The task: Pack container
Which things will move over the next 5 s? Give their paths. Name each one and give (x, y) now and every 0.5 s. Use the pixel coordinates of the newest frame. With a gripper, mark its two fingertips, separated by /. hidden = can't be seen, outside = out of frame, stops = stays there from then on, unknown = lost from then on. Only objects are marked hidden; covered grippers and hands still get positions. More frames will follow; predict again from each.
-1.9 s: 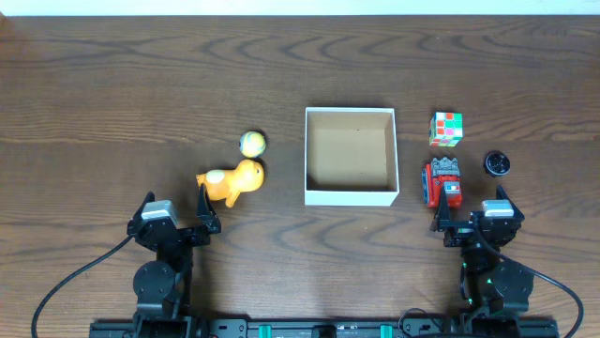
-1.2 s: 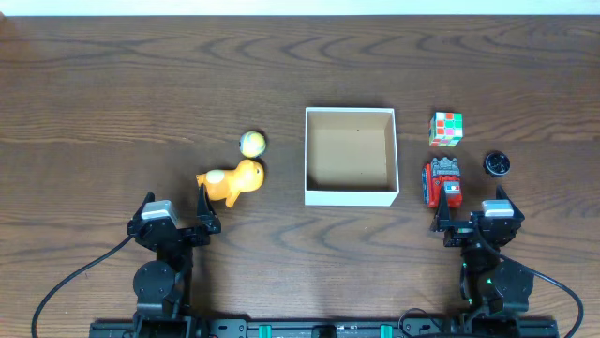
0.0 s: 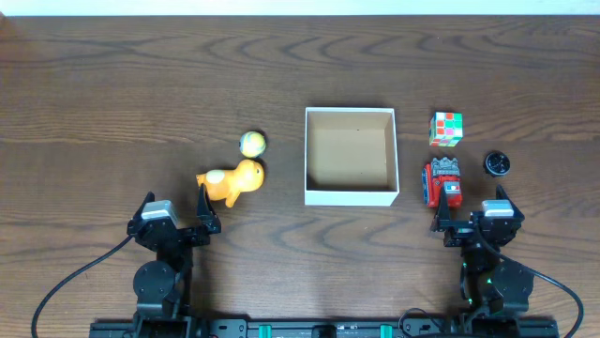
robot's right gripper: (442, 188)/(495, 187) (442, 188)/(495, 187) (442, 188)/(495, 187) (446, 184)/(495, 186) (496, 169)/(564, 172) (492, 109)/(560, 116) (456, 124)/(511, 129) (445, 136)/(495, 135) (420, 171)/(464, 164) (416, 184)/(458, 178) (427, 188)/(453, 186)

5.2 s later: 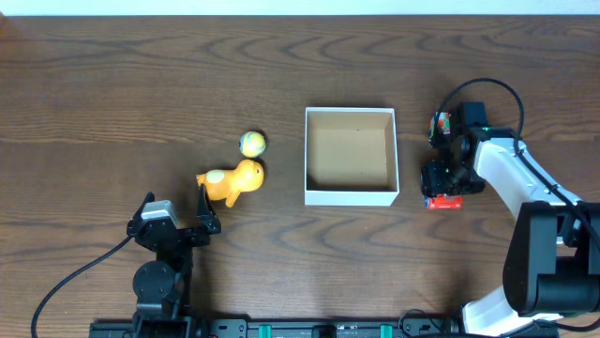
red toy truck: (442, 184) (447, 146) (394, 139) (362, 147) (366, 150) (372, 157) (369, 161) (370, 164) (370, 167) stops
robot's right gripper: (427, 190)/(455, 187) (427, 147)/(459, 143) (372, 143)/(403, 137) (344, 151)/(373, 146) (348, 153)/(376, 148) (355, 159)/(385, 155) (351, 164)/(380, 160) (352, 168)/(382, 165) (352, 169)/(385, 166) (352, 175)/(387, 172) (349, 171)/(386, 168)

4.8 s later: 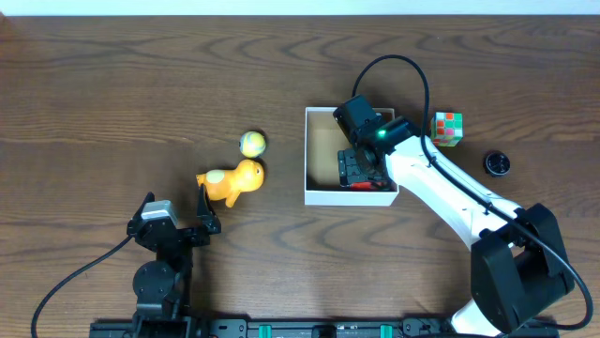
robot's right gripper: (349, 172)/(386, 168) (349, 169)/(385, 166) (352, 172)/(387, 167) (355, 173)/(389, 163) (358, 172)/(389, 157) (355, 174)/(384, 152) (349, 173)/(367, 154) (350, 166)/(350, 166) (351, 172)/(351, 172) (365, 175)/(365, 175) (372, 179)/(372, 179)

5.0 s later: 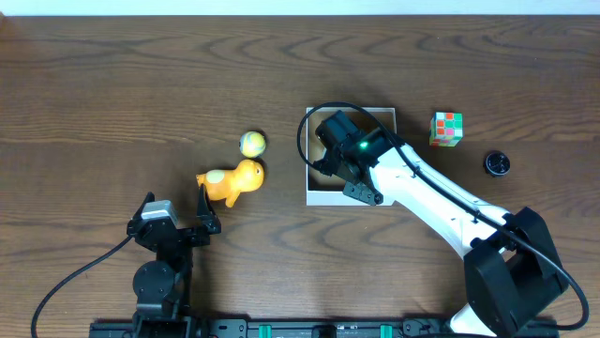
robot's right gripper: (372, 179)/(372, 179) (357, 175)/(357, 175) (342, 149)/(342, 149) (356, 161)/(356, 161) (364, 169)/(364, 169) (358, 167)/(358, 167) (362, 154)/(362, 154) (378, 161)/(378, 161) (377, 158)/(377, 158) (388, 100)/(435, 93) (447, 83)/(502, 89)

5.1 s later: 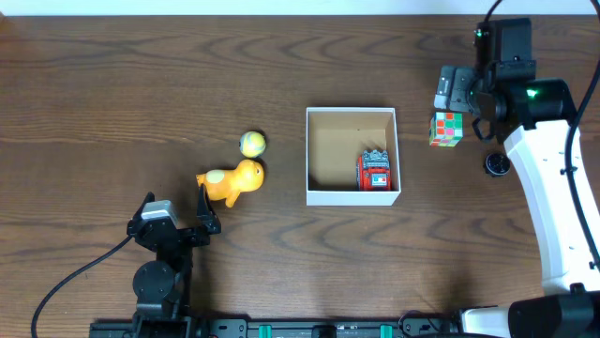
robot's right gripper: (449, 85)/(504, 92) (442, 98)/(491, 102) (429, 109)/(474, 111) (426, 118)/(469, 122) (430, 117)/(473, 122) (428, 121)/(471, 127) (426, 125)/(467, 130) (430, 128)/(459, 132) (434, 127)/(457, 130) (431, 100)/(459, 102) (363, 126)/(386, 109)

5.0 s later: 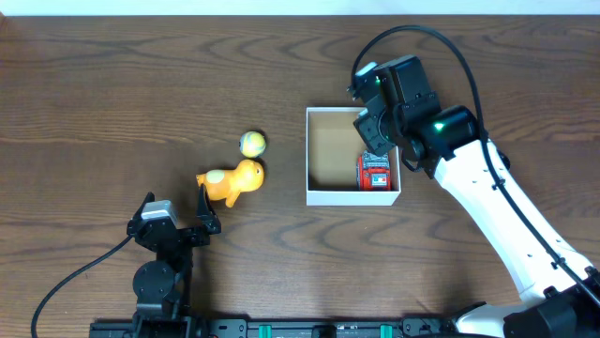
robot's right gripper: (363, 126)/(386, 109) (367, 131)/(383, 107) (361, 146)/(372, 123) (363, 150)/(372, 127) (371, 144)/(379, 121) (370, 145)/(377, 121) (368, 153)/(376, 121) (364, 154)/(373, 120) (363, 127)/(395, 101) (462, 120)/(506, 120) (484, 144)/(530, 157)

